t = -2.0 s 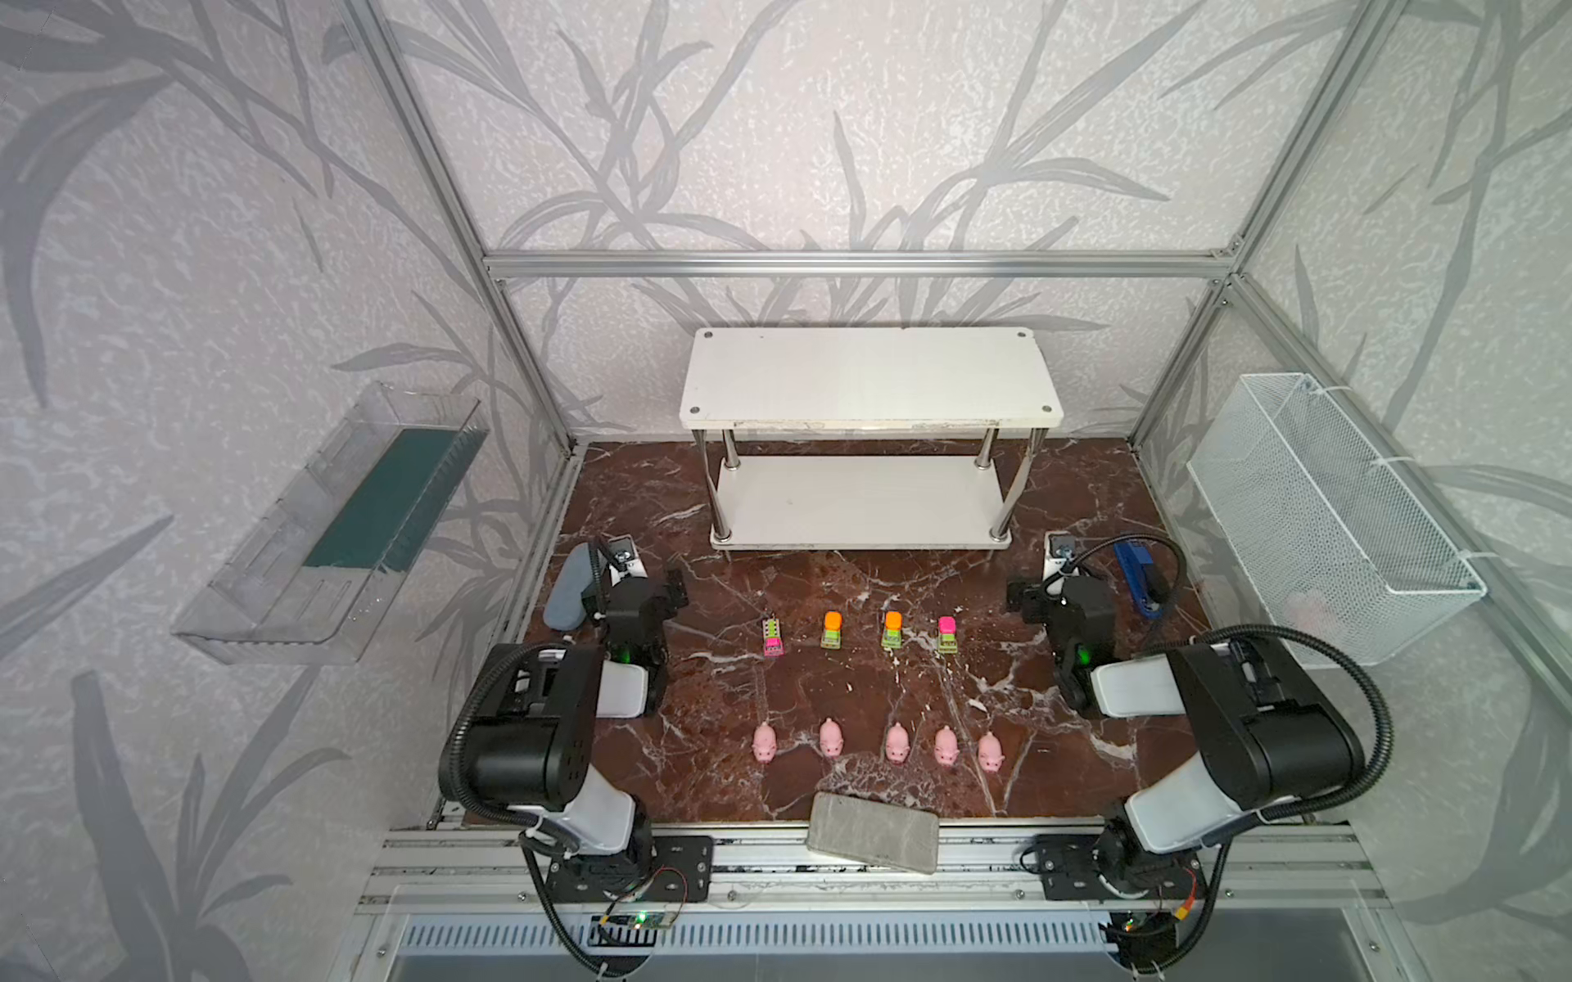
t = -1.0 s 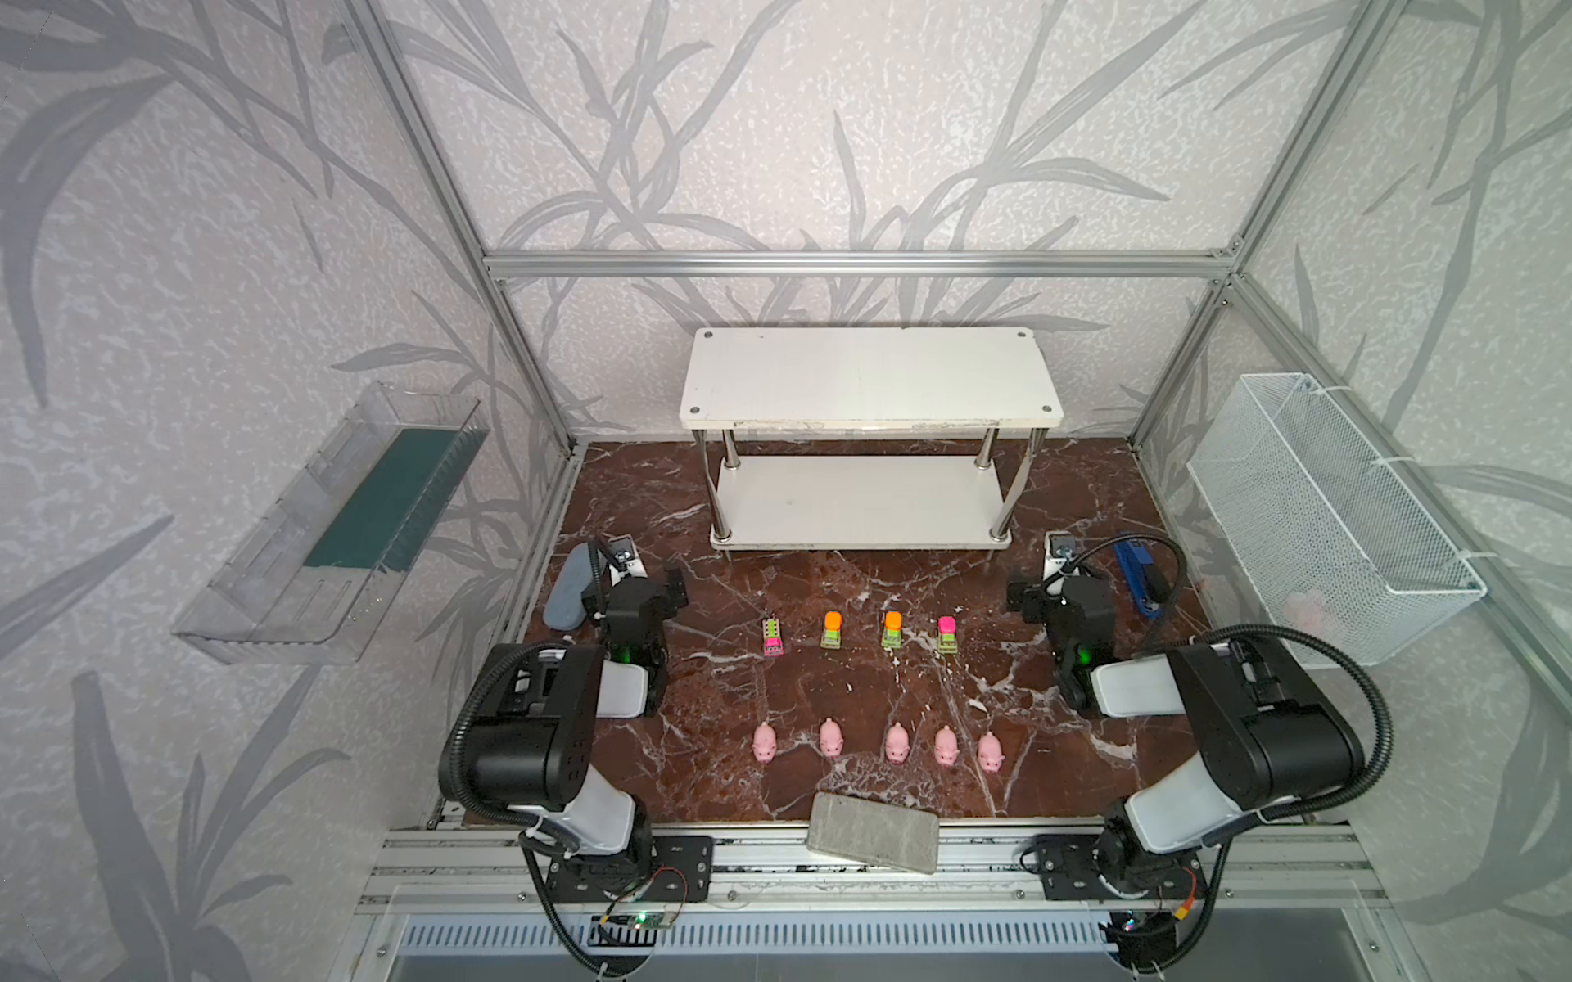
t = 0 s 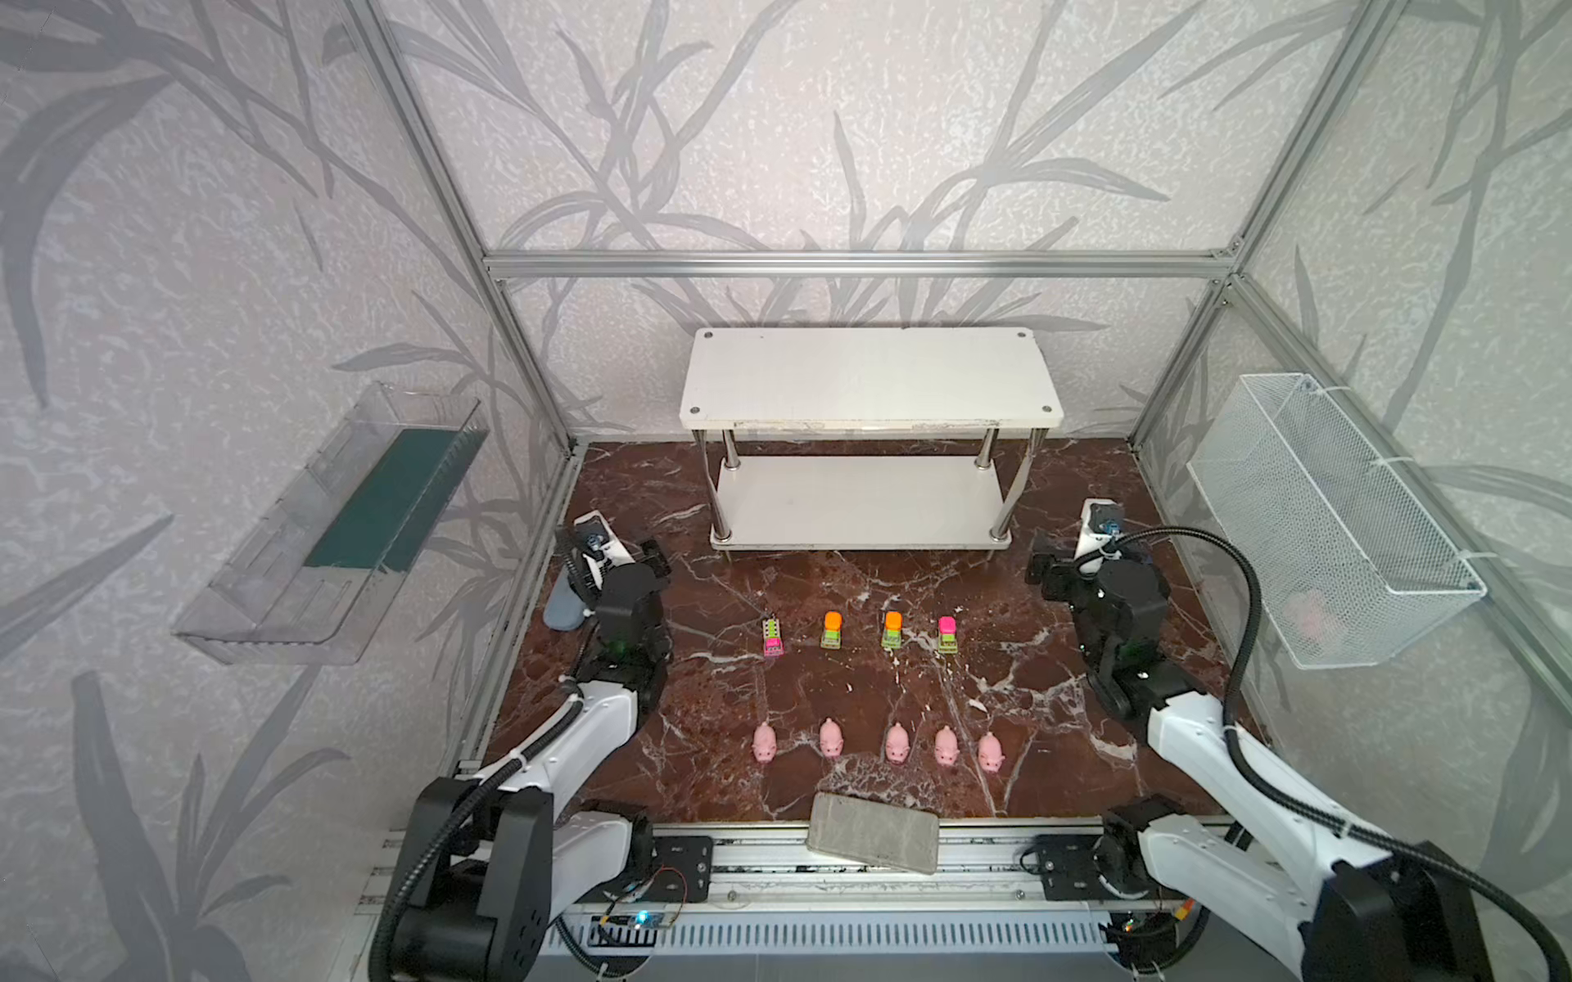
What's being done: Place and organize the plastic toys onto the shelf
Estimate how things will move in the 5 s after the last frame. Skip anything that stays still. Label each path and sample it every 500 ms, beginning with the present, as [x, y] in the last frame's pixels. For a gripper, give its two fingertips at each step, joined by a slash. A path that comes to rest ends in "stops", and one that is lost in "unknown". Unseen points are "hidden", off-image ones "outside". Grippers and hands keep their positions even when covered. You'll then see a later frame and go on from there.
robot's left gripper: [587, 548]/[633, 527] [589, 563]/[633, 539] [598, 564]/[642, 542] [605, 564]/[648, 542] stops
robot's right gripper: [1036, 530]/[1101, 532] [958, 618]/[1018, 609] [932, 616]/[985, 613] [928, 617]/[974, 616] [929, 625]/[972, 625] [932, 623]/[964, 624] [944, 622]/[959, 622] [946, 609]/[961, 609] [935, 545]/[950, 542] [941, 521]/[956, 519] [933, 509]/[947, 506]

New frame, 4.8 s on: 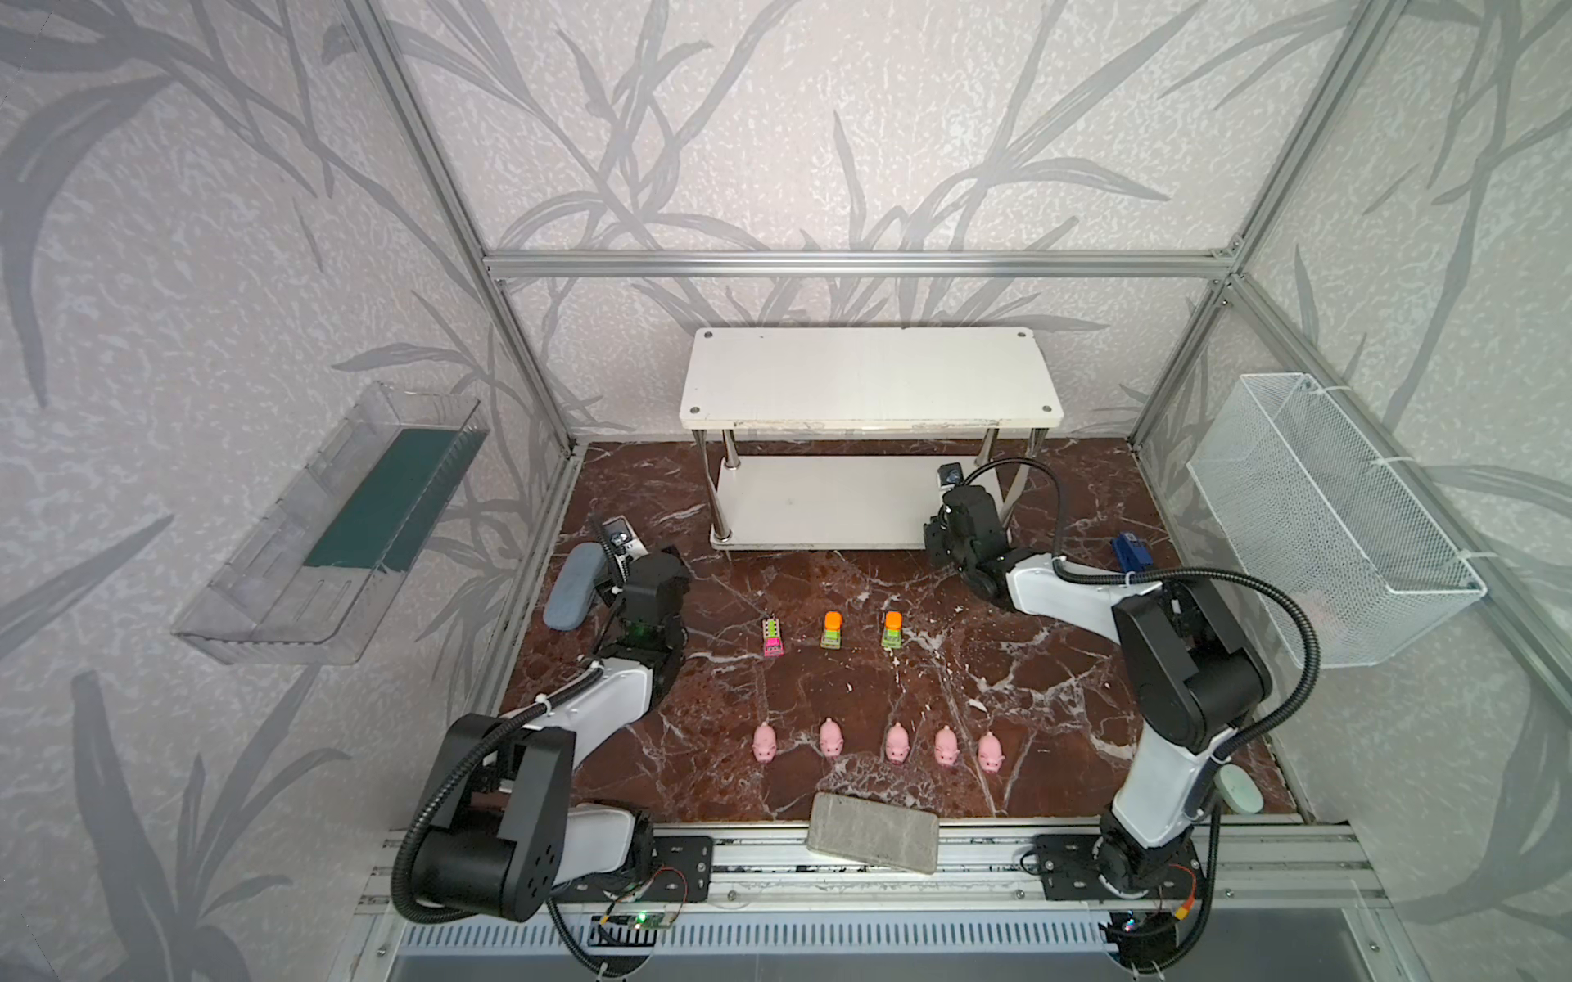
robot's right gripper: [936, 519]/[950, 516] [936, 501]/[950, 499] [935, 497]/[949, 494] [932, 498]/[950, 495] [929, 497]/[956, 493] [928, 510]/[959, 507] [874, 588]/[910, 585] [870, 613]/[904, 615] [876, 616]/[902, 617] stops

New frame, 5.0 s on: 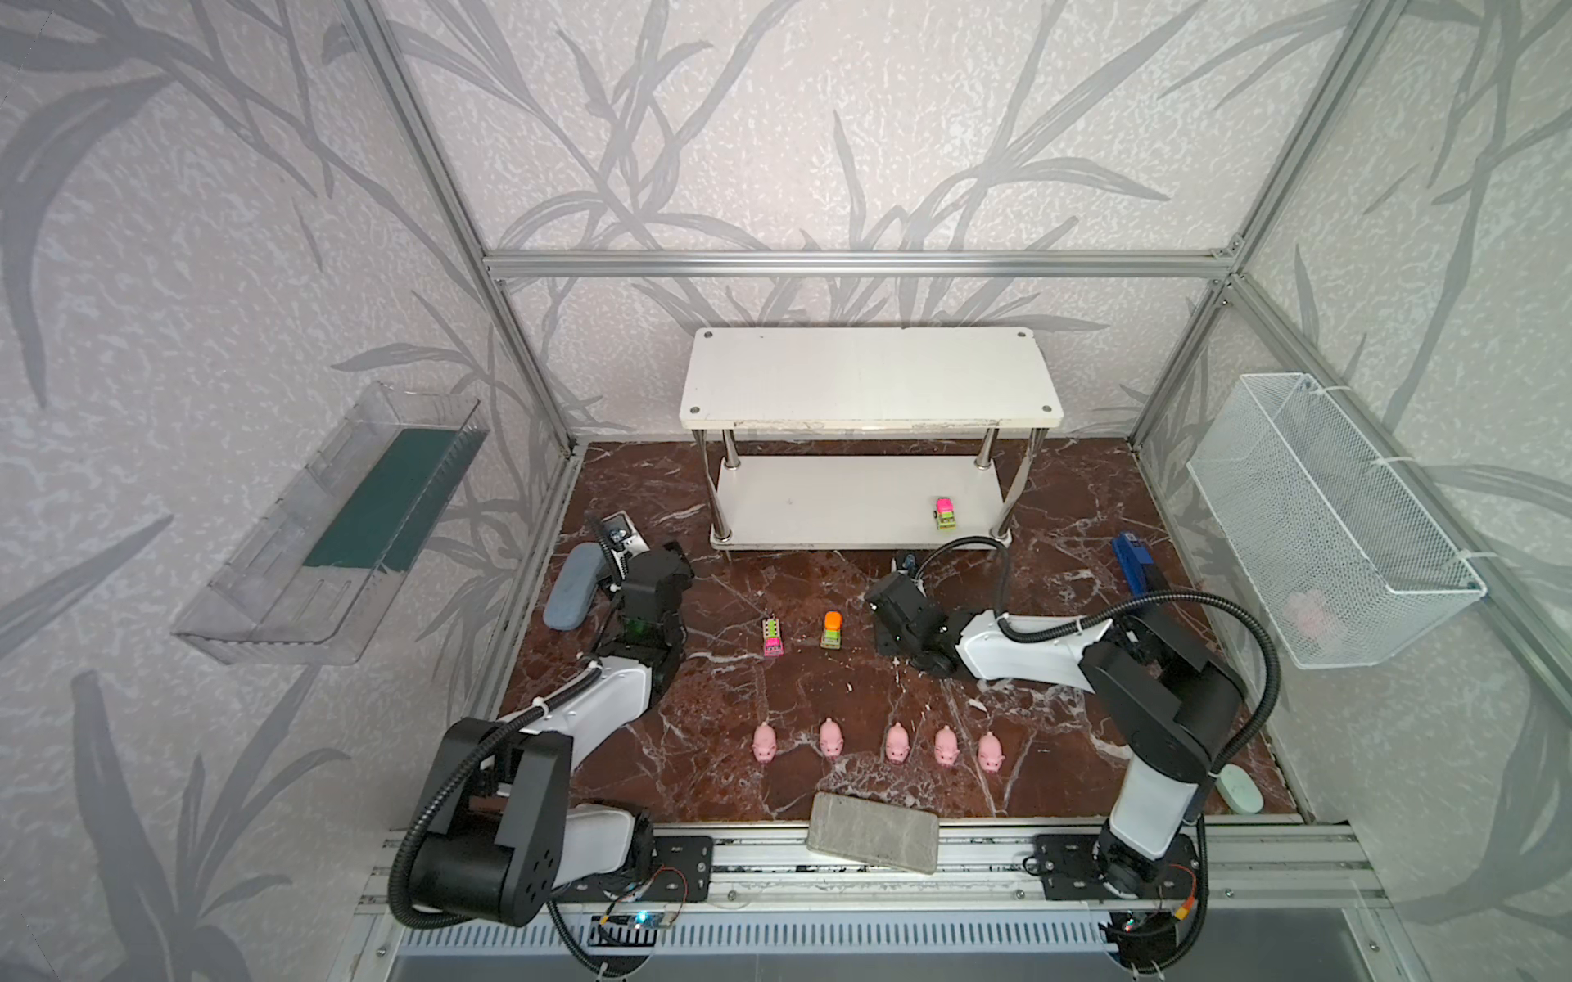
robot's left gripper: [620, 555]/[663, 535] [620, 555]/[663, 535] [620, 555]/[663, 535] [621, 556]/[664, 537] [621, 556]/[664, 536] [621, 556]/[664, 537] [621, 556]/[664, 537] [630, 555]/[673, 537] [694, 582]/[736, 568] [745, 623]/[784, 613] [790, 602]/[830, 597]
robot's right gripper: [889, 618]/[903, 618] [892, 587]/[906, 585] [893, 522]/[907, 521] [887, 510]/[900, 508] [885, 502]/[899, 501] [882, 498]/[896, 497] [877, 499]/[900, 498] [887, 498]/[915, 497] [905, 530]/[936, 527] [916, 569]/[947, 566] [918, 578]/[948, 575]

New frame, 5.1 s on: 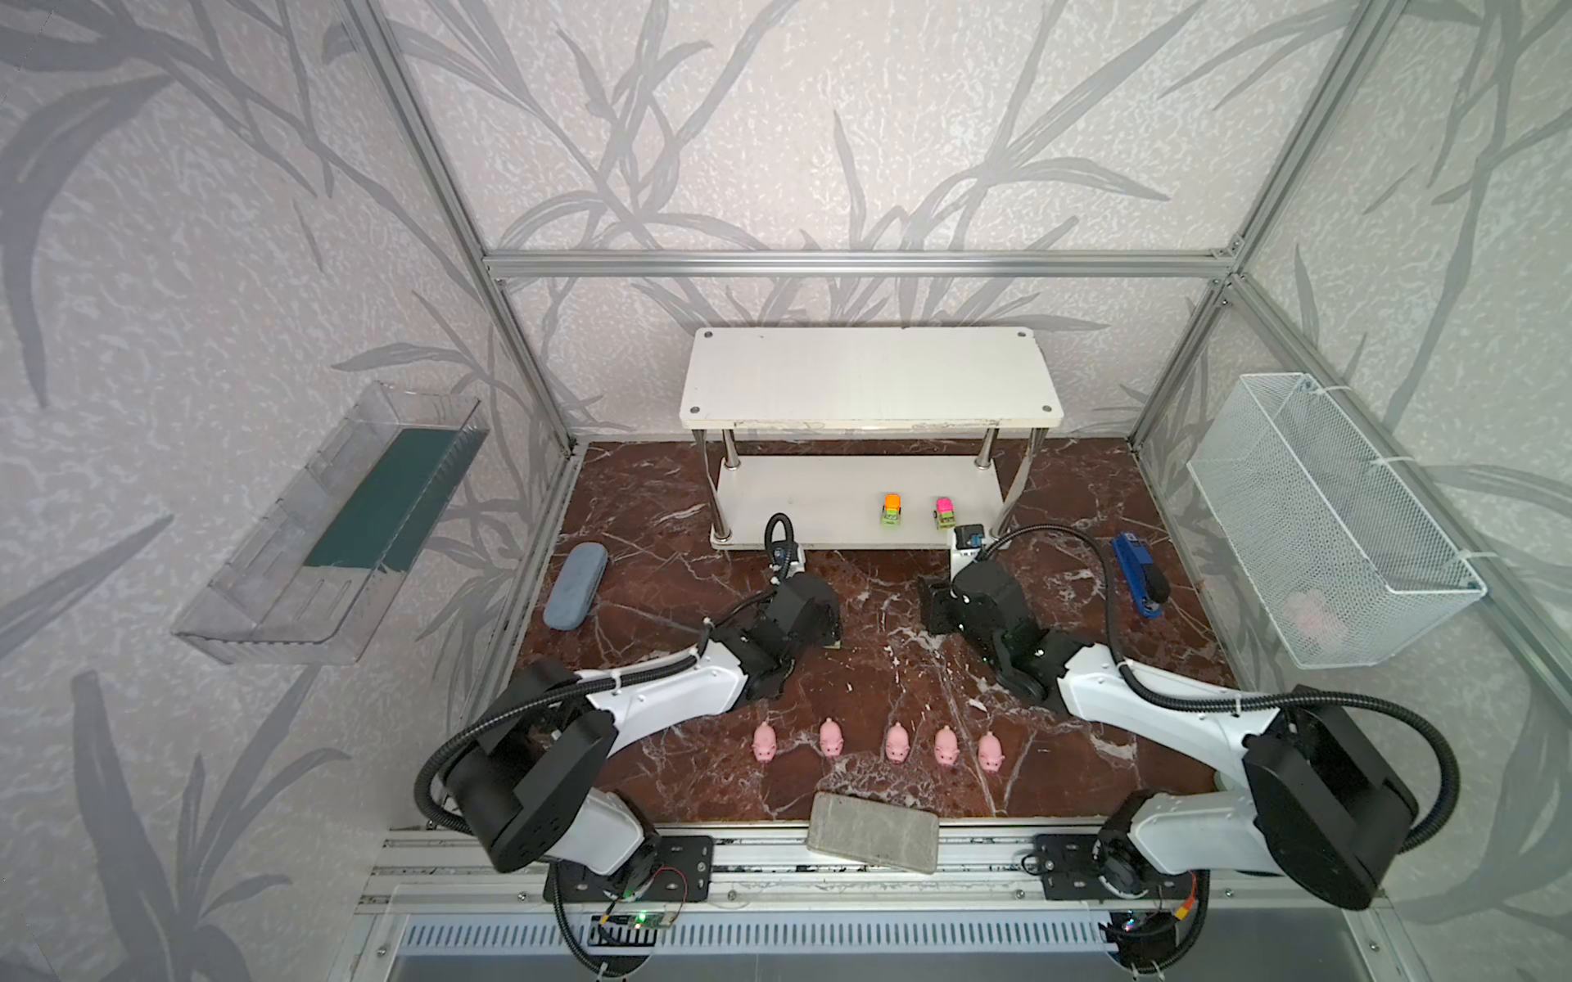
robot's left gripper: [797, 602]/[836, 599] [828, 614]/[866, 618] [828, 617]/[861, 622] [830, 623]/[853, 627] [832, 623]/[845, 625] [844, 563]/[857, 565] [830, 527]/[843, 528] [835, 503]/[847, 504] [832, 504]/[844, 504] stops
robot's right gripper: [918, 578]/[949, 575] [945, 583]/[975, 584] [946, 582]/[976, 584] [945, 584]/[975, 586] [945, 585]/[974, 587] [945, 585]/[975, 587] [961, 579]/[991, 582] stops

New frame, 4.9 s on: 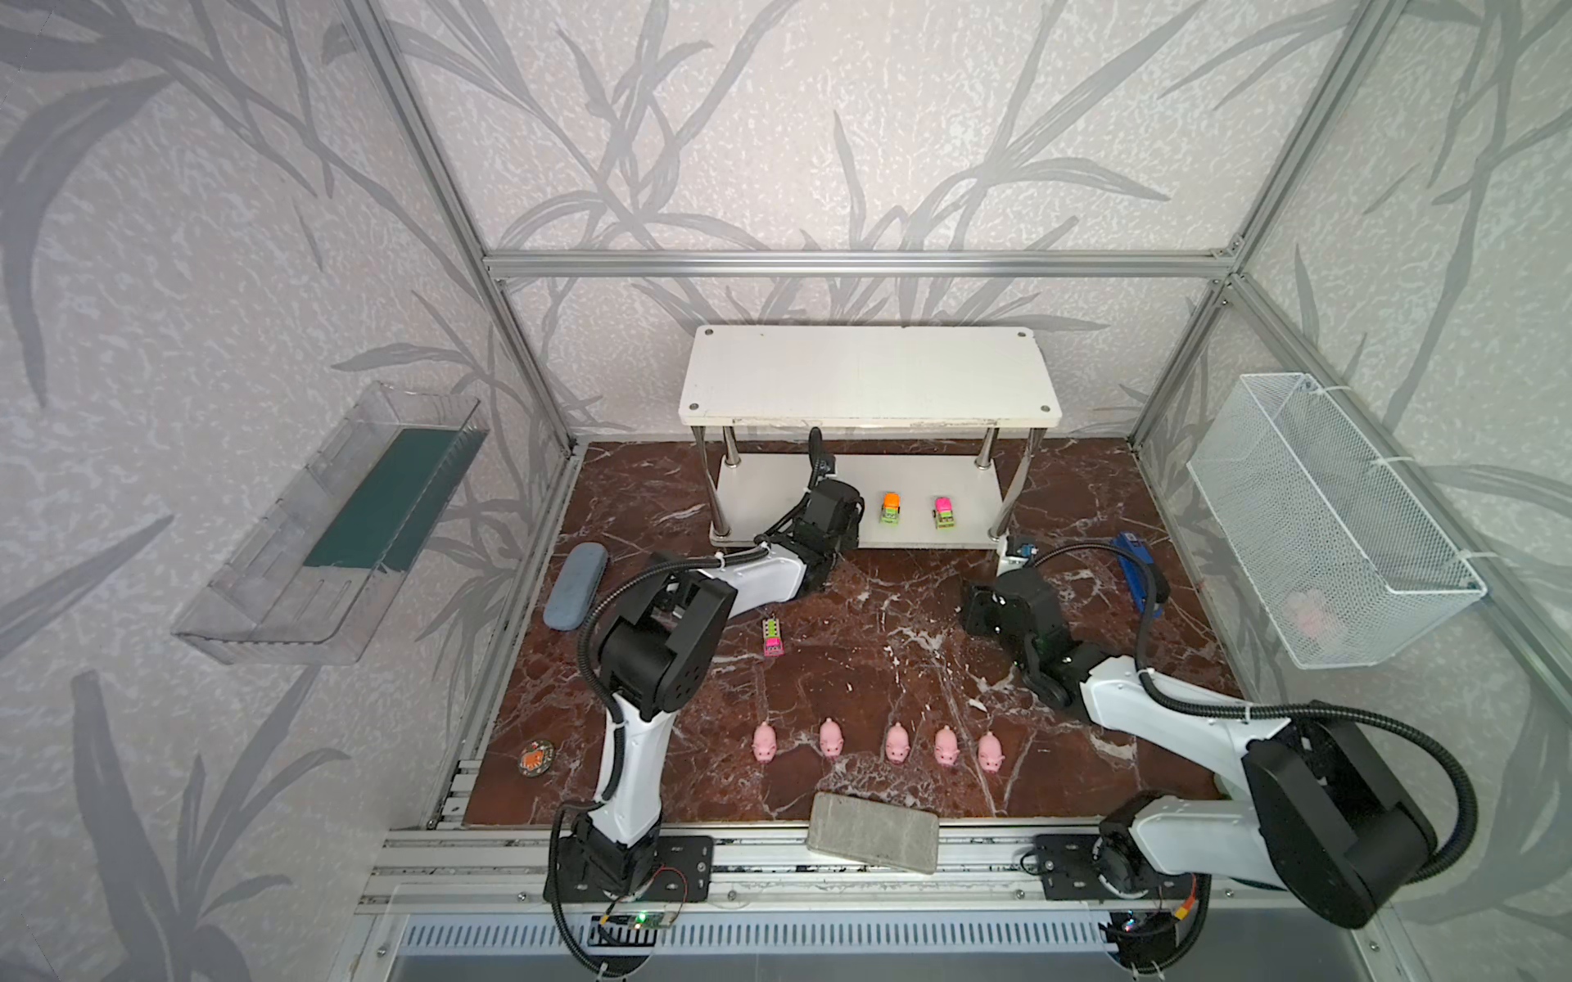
robot's left gripper: [825, 505]/[846, 505] [814, 502]/[851, 502] [799, 536]/[841, 536] [745, 622]/[789, 617] [755, 637]/[793, 632] [761, 635]/[791, 631] [766, 635]/[784, 633] [769, 634]/[780, 633] [771, 577]/[782, 576] [772, 538]/[783, 538] [775, 520]/[786, 520]

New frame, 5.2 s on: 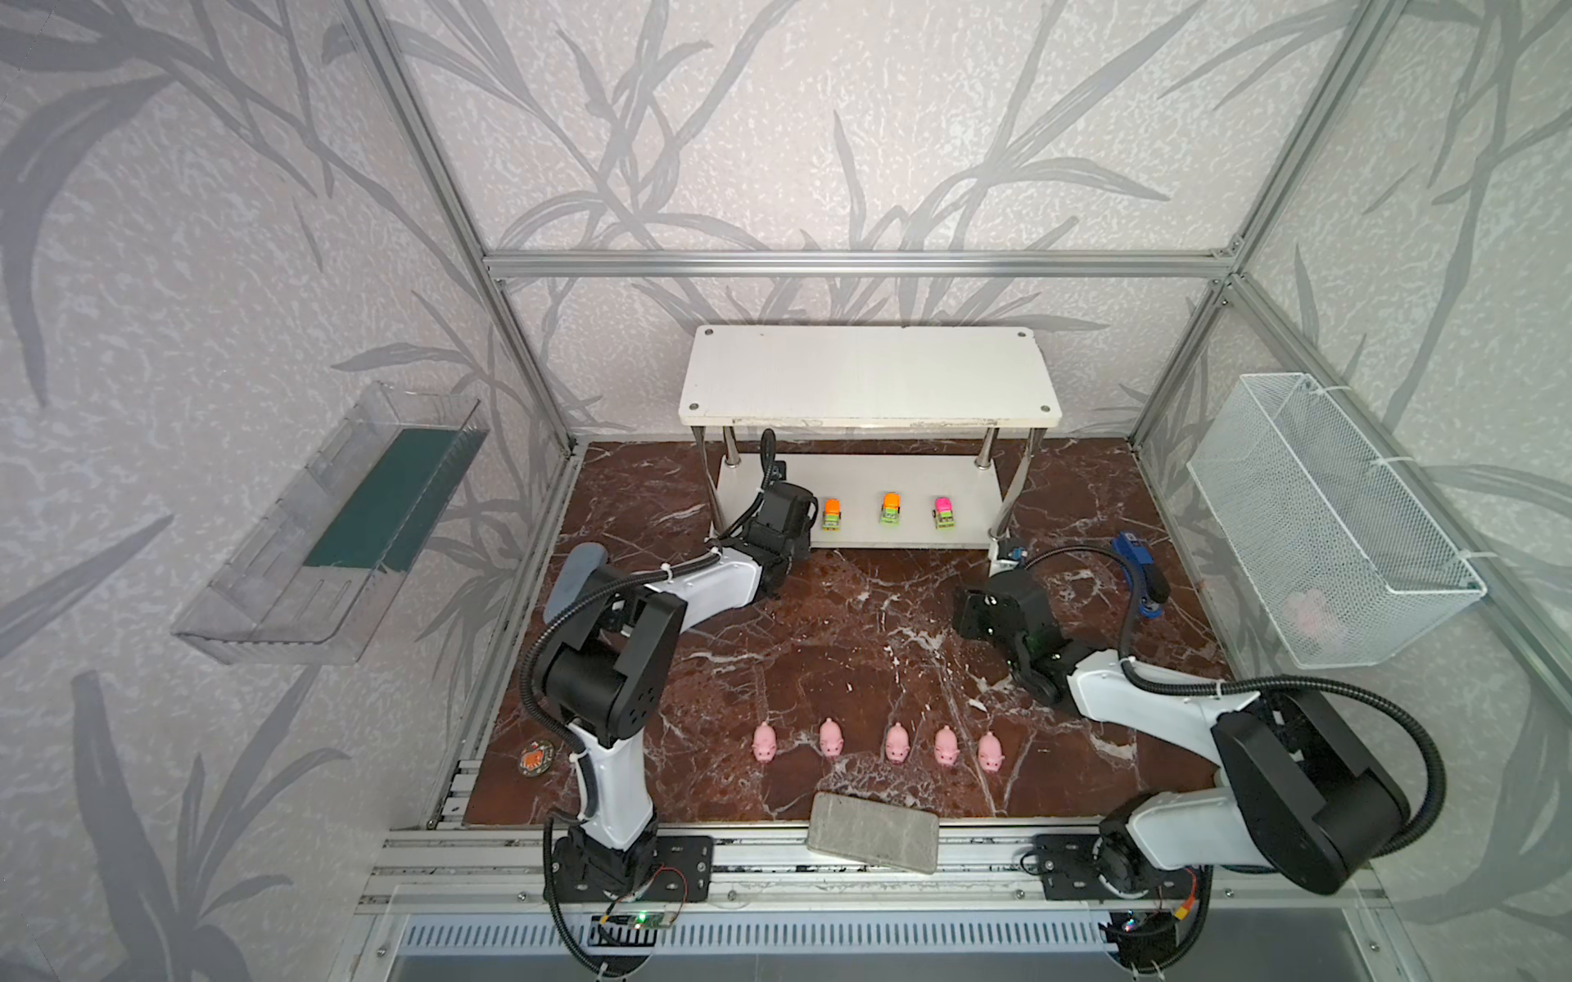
robot's left gripper: [775, 518]/[786, 518] [770, 511]/[781, 510] [761, 507]/[782, 506] [753, 512]/[787, 510] [747, 528]/[788, 525] stops
robot's right gripper: [956, 589]/[985, 592] [956, 590]/[985, 594] [955, 592]/[984, 595] [955, 593]/[984, 596] [957, 597]/[986, 601] [957, 646]/[996, 645] [973, 733]/[1014, 730] [976, 747]/[1012, 746] [976, 745]/[998, 744] [982, 746]/[999, 745] [986, 675]/[1004, 674]

